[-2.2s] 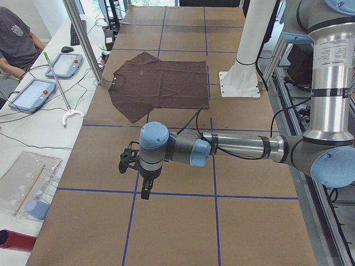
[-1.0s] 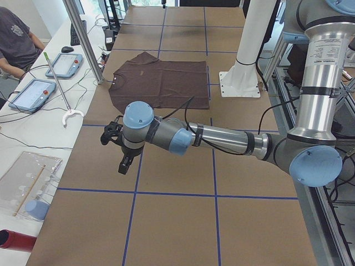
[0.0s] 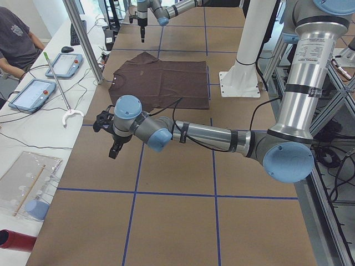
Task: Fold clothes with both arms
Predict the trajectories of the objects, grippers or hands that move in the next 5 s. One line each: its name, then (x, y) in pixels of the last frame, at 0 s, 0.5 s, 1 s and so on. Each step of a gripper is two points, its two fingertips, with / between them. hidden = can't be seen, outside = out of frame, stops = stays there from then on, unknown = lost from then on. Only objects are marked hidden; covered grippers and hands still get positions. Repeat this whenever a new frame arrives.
robot's left gripper: (114, 155)/(124, 139) (112, 151)/(121, 135) (112, 149)/(122, 134) (112, 149)/(122, 134) (112, 150)/(122, 134) (113, 151)/(122, 135) (113, 152)/(122, 136) (112, 150)/(121, 134) (113, 137)/(121, 122) (131, 119)/(134, 105) (137, 116)/(137, 104)
robot's right gripper: (143, 43)/(143, 39) (144, 52)/(145, 47) (145, 55)/(145, 50) (145, 55)/(145, 52) (144, 55)/(144, 54) (139, 54)/(139, 54) (138, 62)/(138, 62) (141, 70)/(140, 68) (142, 66)/(141, 61) (149, 47)/(151, 42) (157, 39)/(157, 35)

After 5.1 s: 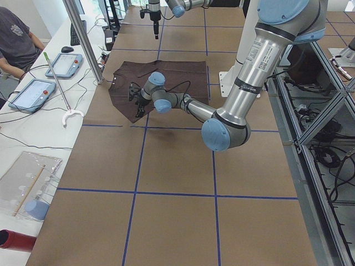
robot's left gripper: (137, 117)/(137, 105) (134, 121)/(134, 110) (132, 124)/(132, 113) (132, 125)/(132, 115) (133, 125)/(133, 115) (133, 124)/(133, 116) (133, 121)/(133, 117) (132, 109)/(132, 109) (132, 91)/(132, 91) (134, 87)/(134, 87) (136, 88)/(135, 85)

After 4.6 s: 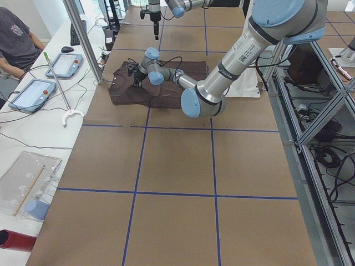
robot's left gripper: (134, 88)/(134, 87) (136, 88)/(136, 83) (146, 85)/(145, 74) (155, 86)/(156, 75) (161, 84)/(163, 73) (161, 83)/(163, 71) (162, 82)/(163, 70) (162, 82)/(163, 70) (162, 82)/(163, 70) (162, 83)/(163, 71) (176, 93)/(174, 81)
robot's right gripper: (157, 40)/(158, 36) (157, 40)/(158, 36) (164, 41)/(164, 36) (176, 47)/(178, 42) (190, 56)/(192, 52) (199, 63)/(200, 58) (202, 65)/(203, 59) (203, 65)/(204, 62) (204, 64)/(204, 63) (204, 63)/(204, 63) (201, 60)/(201, 60)

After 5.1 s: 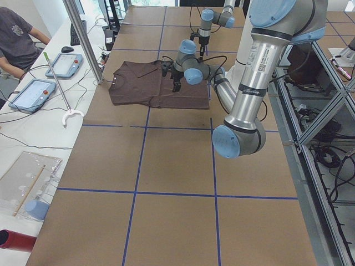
brown T-shirt: (159, 84) (159, 84) (159, 84) (159, 84) (159, 84) (159, 83) (164, 83) (171, 84) (167, 85) (163, 86) (159, 86)
robot's left gripper: (181, 96)/(178, 84) (200, 106)/(194, 96) (208, 110)/(202, 101) (208, 111)/(203, 104) (207, 110)/(204, 106) (205, 107)/(205, 107) (207, 103)/(207, 103) (220, 93)/(220, 93) (219, 92)/(219, 91) (193, 86)/(193, 86) (167, 92)/(167, 91)
robot's right gripper: (201, 60)/(201, 60) (199, 59)/(199, 59) (199, 59)/(199, 59) (198, 58)/(198, 58) (197, 58)/(197, 58) (197, 57)/(197, 57) (199, 56)/(199, 56) (213, 52)/(213, 52) (212, 47)/(212, 47) (189, 46)/(189, 46) (165, 47)/(165, 47)

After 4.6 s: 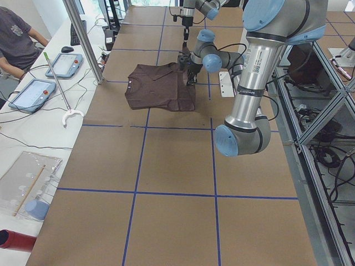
brown T-shirt: (163, 86) (159, 86) (155, 86) (153, 86) stops
robot's left gripper: (189, 86)/(189, 86) (165, 93)/(165, 92) (149, 98)/(149, 98) (139, 103)/(139, 103) (135, 103)/(135, 103) (131, 105)/(131, 104) (130, 105)/(130, 104) (130, 104)/(130, 102) (131, 105)/(129, 95) (132, 99)/(130, 88) (133, 96)/(131, 85)
robot's right gripper: (186, 46)/(186, 46) (163, 48)/(163, 48) (146, 52)/(146, 52) (139, 55)/(139, 55) (137, 56)/(137, 56) (136, 57)/(136, 56) (135, 57)/(135, 56) (135, 57)/(135, 57) (138, 57)/(139, 54) (159, 59)/(160, 54) (170, 62)/(171, 58)

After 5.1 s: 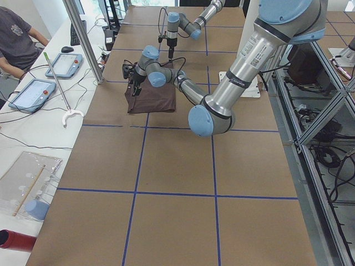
brown T-shirt: (152, 88) (154, 87) (156, 86) (159, 84) (170, 79) (182, 74) (188, 71) stops
robot's left gripper: (133, 96)/(131, 85) (133, 97)/(131, 86) (133, 97)/(131, 85) (133, 96)/(131, 84) (136, 95)/(134, 83) (143, 92)/(141, 81) (173, 93)/(168, 82) (193, 94)/(187, 86) (193, 96)/(188, 89) (190, 96)/(188, 93) (186, 95)/(186, 95)
robot's right gripper: (170, 63)/(172, 59) (169, 65)/(170, 62) (170, 64)/(170, 64) (182, 61)/(182, 61) (211, 54)/(211, 54) (221, 55)/(220, 54) (204, 50)/(203, 48) (192, 46)/(192, 44) stops

